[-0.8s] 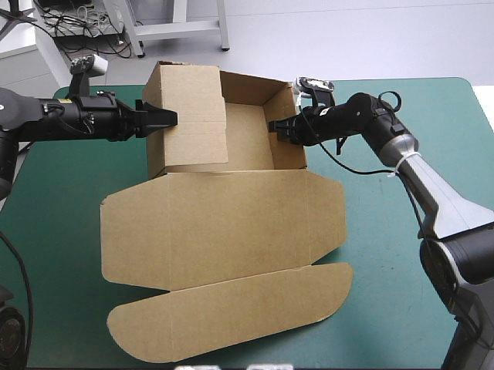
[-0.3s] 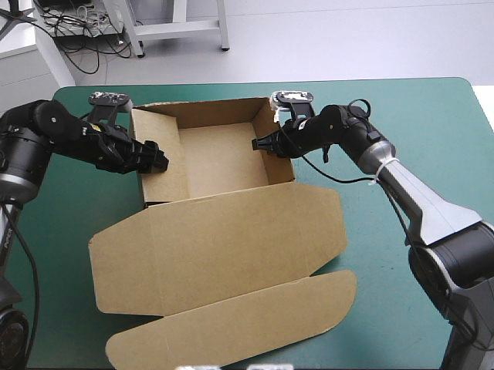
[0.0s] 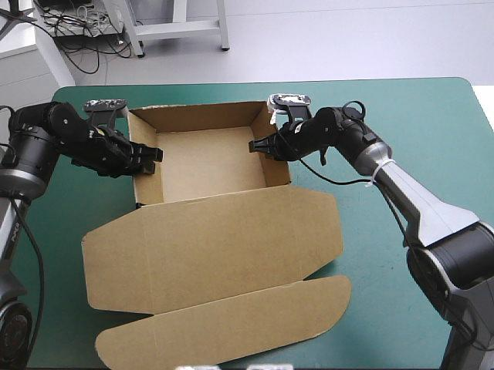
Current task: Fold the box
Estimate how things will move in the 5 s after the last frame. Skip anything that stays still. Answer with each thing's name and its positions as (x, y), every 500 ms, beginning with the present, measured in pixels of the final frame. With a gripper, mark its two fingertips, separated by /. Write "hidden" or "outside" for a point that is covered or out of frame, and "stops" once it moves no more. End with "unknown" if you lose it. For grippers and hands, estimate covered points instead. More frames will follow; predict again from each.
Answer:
brown cardboard box: (215, 237) (213, 242) (253, 251) (251, 256) (250, 260) (249, 262) (249, 262) (249, 262) (249, 262) (260, 262) (335, 251)
left gripper: (154, 163)/(151, 169) (145, 170)/(142, 174) (187, 186)/(183, 190) (196, 189)/(193, 193) (206, 192)/(203, 196) (193, 156)/(190, 160) (156, 139)/(153, 144) (108, 159)/(105, 165) (91, 220)/(87, 226) (103, 277)/(99, 282) (114, 292)/(110, 297)
right gripper: (266, 154)/(270, 155) (271, 162)/(276, 163) (310, 177)/(316, 177) (311, 186)/(317, 186) (311, 195)/(318, 194) (315, 163)/(322, 162) (315, 147)/(323, 146) (312, 167)/(319, 167) (305, 186)/(324, 184) (311, 191)/(328, 188) (321, 187)/(327, 186)

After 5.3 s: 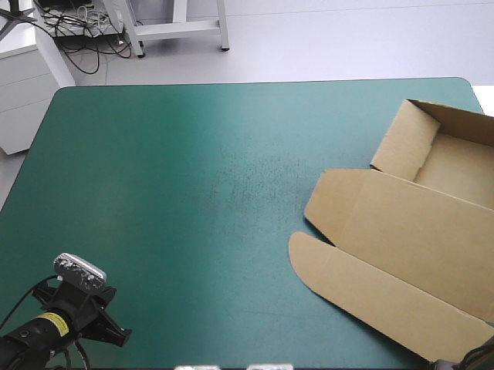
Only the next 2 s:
brown cardboard box: (435, 232) (439, 230) (443, 228) (447, 226) (447, 226)

